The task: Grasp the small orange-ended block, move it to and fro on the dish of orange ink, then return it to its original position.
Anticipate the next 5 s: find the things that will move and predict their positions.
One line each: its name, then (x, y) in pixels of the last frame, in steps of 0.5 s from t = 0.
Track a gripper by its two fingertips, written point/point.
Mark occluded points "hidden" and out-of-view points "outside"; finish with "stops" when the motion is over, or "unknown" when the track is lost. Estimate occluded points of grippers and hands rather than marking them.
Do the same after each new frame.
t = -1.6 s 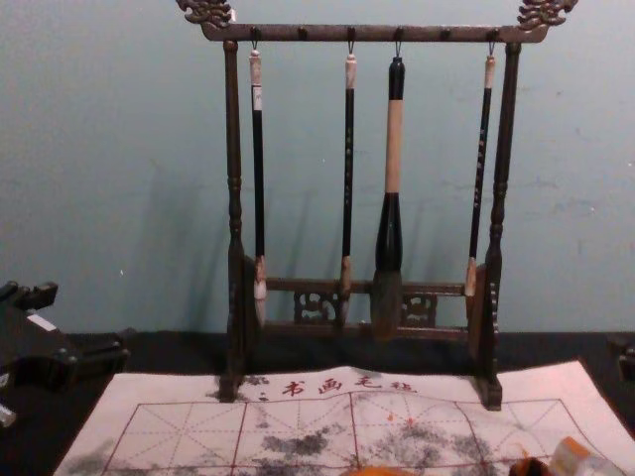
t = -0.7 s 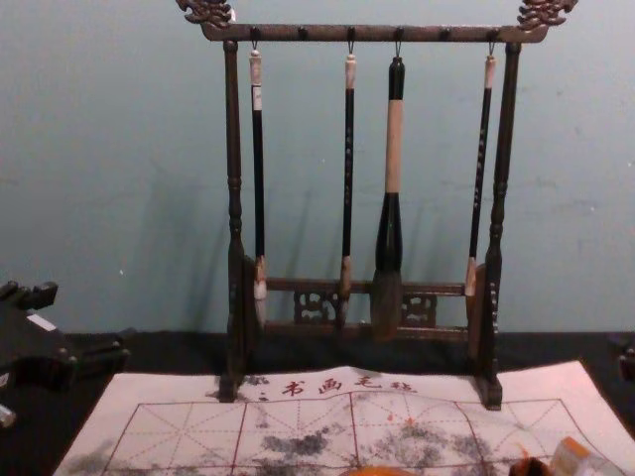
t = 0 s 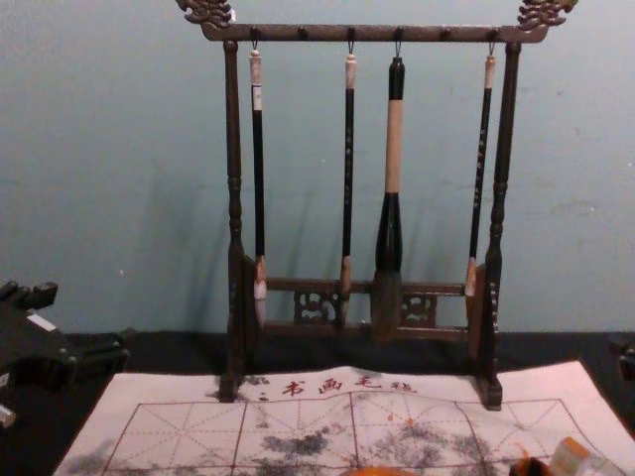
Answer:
right gripper: (612, 349)/(633, 297) outside outside outside (564, 474)/(612, 434) (559, 474)/(608, 435) (554, 474)/(604, 437) (542, 474)/(594, 441) (555, 471)/(584, 450) (569, 459)/(582, 447) (571, 446)/(582, 434)

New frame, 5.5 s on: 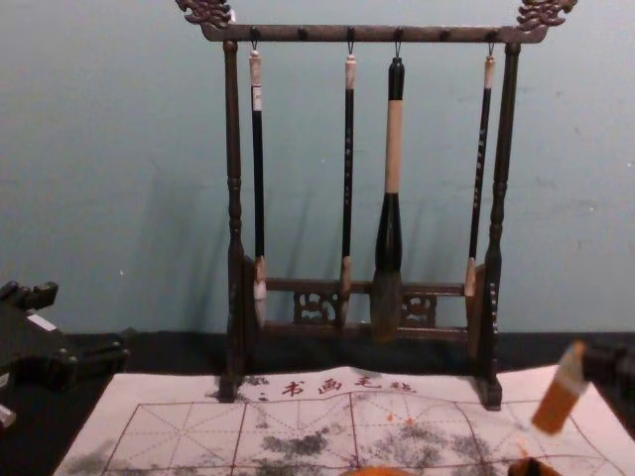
small orange-ended block: (562, 389) (502, 339) (417, 367) (382, 424) (377, 447) (379, 451) (383, 449) (397, 449) (409, 457) (403, 464) (387, 468)
right gripper: (585, 365)/(593, 357) (525, 311)/(535, 301) (434, 335)/(442, 326) (392, 392)/(399, 381) (384, 417)/(391, 404) (385, 422)/(392, 408) (389, 421)/(396, 407) (403, 421)/(409, 407) (415, 432)/(421, 418) (409, 444)/(415, 429) (393, 452)/(400, 436)

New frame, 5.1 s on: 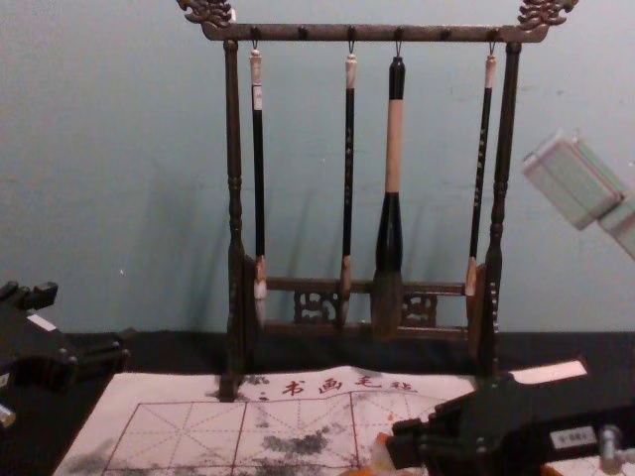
small orange-ended block: (384, 469) (364, 465) (367, 456) (384, 455) (403, 455) (408, 463) (394, 460) (380, 456) (366, 453) (391, 455) (406, 461)
right gripper: (390, 453)/(397, 437) (370, 446)/(377, 431) (373, 432)/(380, 417) (390, 430)/(397, 415) (409, 431)/(416, 416) (412, 444)/(419, 429) (399, 439)/(406, 424) (385, 434)/(393, 419) (372, 428)/(380, 414) (397, 430)/(404, 415) (410, 442)/(417, 426)

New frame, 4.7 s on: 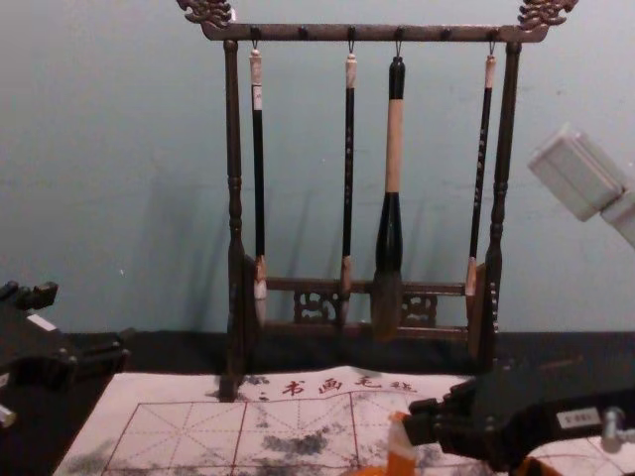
small orange-ended block: (401, 455) (402, 465) (377, 471) (363, 466) (372, 459) (380, 454) (383, 432) (409, 373) (462, 346) (500, 382) (539, 417)
right gripper: (407, 430)/(414, 416) (407, 448)/(414, 432) (385, 457)/(392, 441) (369, 448)/(376, 432) (379, 436)/(386, 422) (386, 428)/(393, 414) (390, 405)/(397, 392) (420, 344)/(428, 334) (475, 316)/(484, 307) (513, 352)/(522, 342) (551, 388)/(560, 377)

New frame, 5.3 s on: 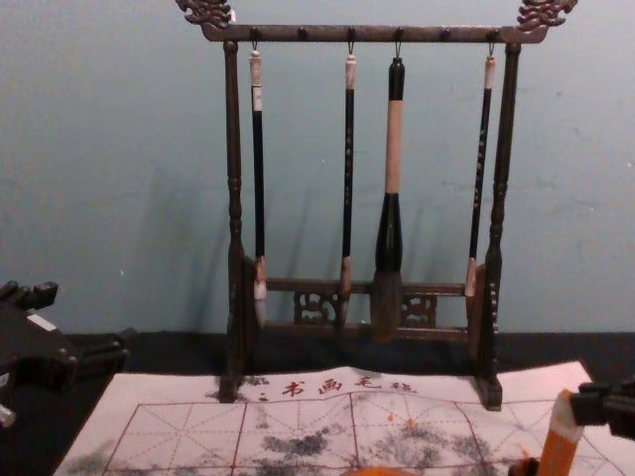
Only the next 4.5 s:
small orange-ended block: (562, 438) (554, 449) (547, 460) (544, 467) (546, 468) stops
right gripper: (573, 410)/(582, 398) (565, 427)/(575, 414) (557, 444)/(567, 430) (547, 456)/(566, 436) (537, 462)/(573, 425) (526, 467)/(580, 414) (556, 392)/(615, 344) (575, 357)/(633, 312) (575, 373)/(633, 325) (575, 373)/(633, 325)

